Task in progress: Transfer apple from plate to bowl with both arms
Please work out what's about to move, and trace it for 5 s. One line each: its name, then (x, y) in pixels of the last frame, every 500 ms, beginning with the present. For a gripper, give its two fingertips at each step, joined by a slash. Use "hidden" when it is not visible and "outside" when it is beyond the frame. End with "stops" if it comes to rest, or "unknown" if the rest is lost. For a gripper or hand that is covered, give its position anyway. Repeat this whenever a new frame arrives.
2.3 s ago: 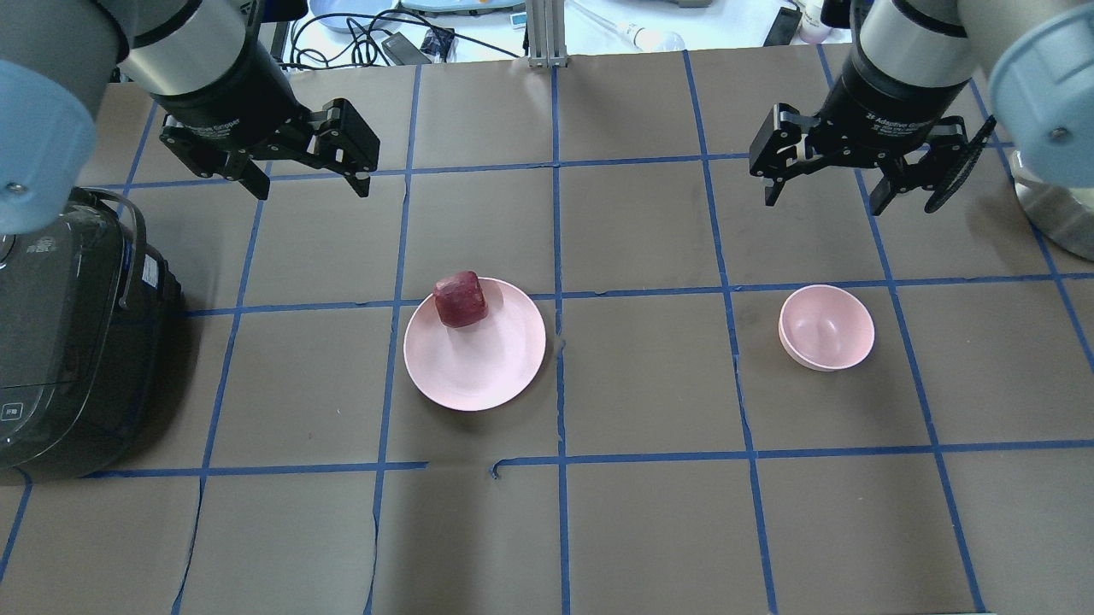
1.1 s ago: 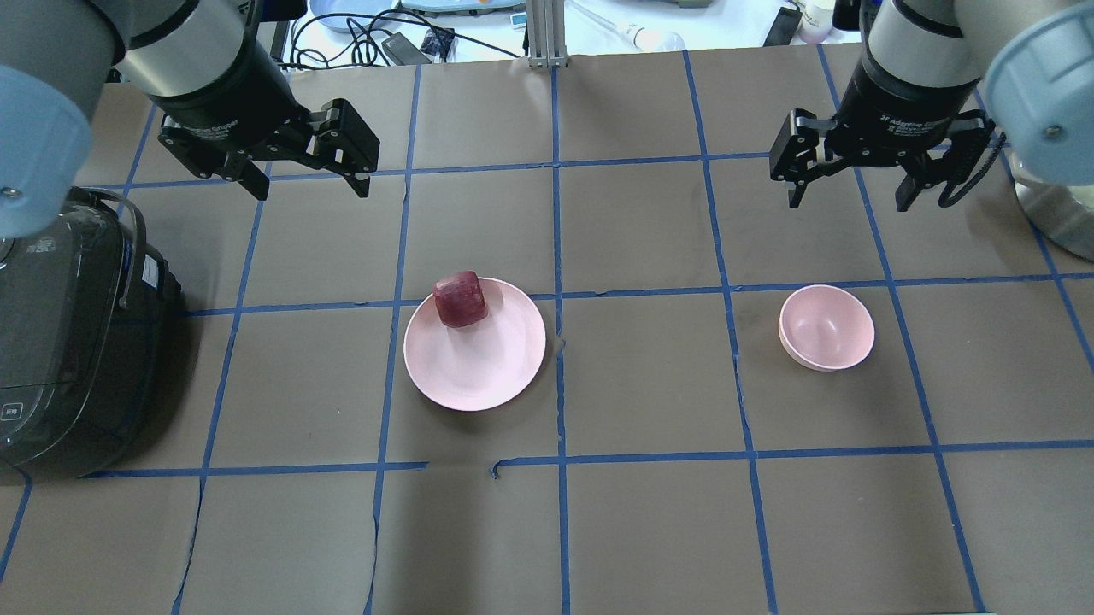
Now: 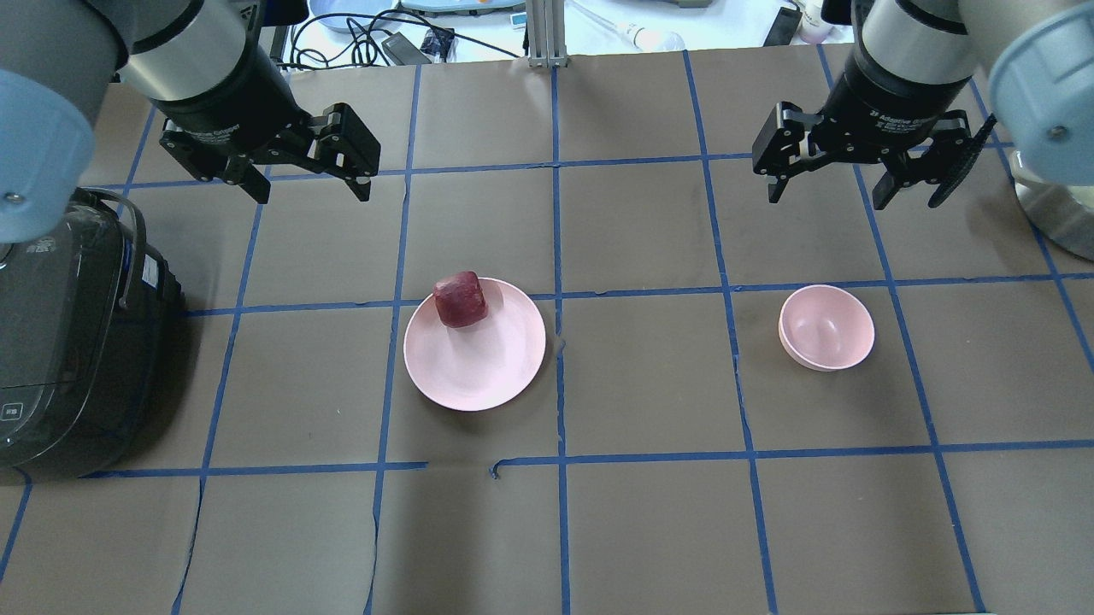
red apple: (460, 299) (460, 299) (460, 299) (460, 299) (460, 299) (460, 299) (460, 299) (460, 299) (459, 301) (457, 293) (456, 256)
robot's left gripper: (272, 196)/(364, 193) (271, 201)/(362, 197) (268, 200)/(360, 196) (268, 201)/(359, 197) (267, 201)/(358, 196) (288, 216)/(375, 204) (356, 270)/(429, 247) (415, 299)/(476, 275) (429, 315)/(485, 293) (438, 308)/(480, 291) (436, 267)/(480, 251)
robot's right gripper: (776, 196)/(872, 202) (774, 195)/(870, 202) (777, 197)/(872, 205) (776, 195)/(871, 203) (778, 195)/(873, 202) (782, 197)/(878, 203) (841, 214)/(933, 219) (887, 250)/(966, 255) (850, 316)/(917, 317) (833, 344)/(892, 344) (858, 351)/(873, 351)

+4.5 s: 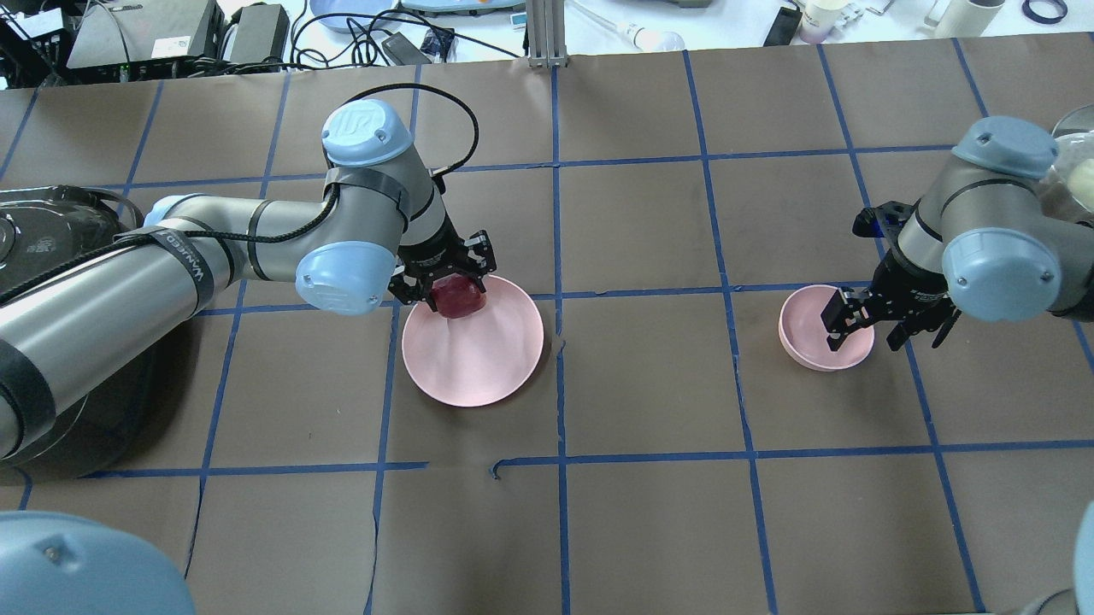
red apple: (456, 292) (456, 255) (455, 224) (456, 211) (460, 212) (483, 225) (555, 254) (621, 301) (646, 334) (646, 343) (646, 345)
small pink bowl: (826, 328) (829, 333) (794, 309) (703, 307) (653, 326) (646, 338) stops
robot's left gripper: (438, 307)/(480, 290) (436, 266)/(480, 249) (432, 237)/(483, 226) (431, 217)/(484, 208) (436, 222)/(489, 214) (448, 232)/(502, 222) (525, 268)/(575, 246) (611, 324)/(652, 294) (621, 346)/(660, 317) (614, 335)/(667, 297) (575, 277)/(642, 237)
robot's right gripper: (833, 345)/(892, 345) (859, 351)/(873, 351) (835, 322)/(838, 322) (731, 320)/(734, 321) (685, 348)/(688, 349) (681, 350)/(686, 352) (695, 275)/(753, 290) (799, 236)/(871, 247) (827, 212)/(904, 224) (840, 197)/(923, 208) (834, 174)/(923, 182)

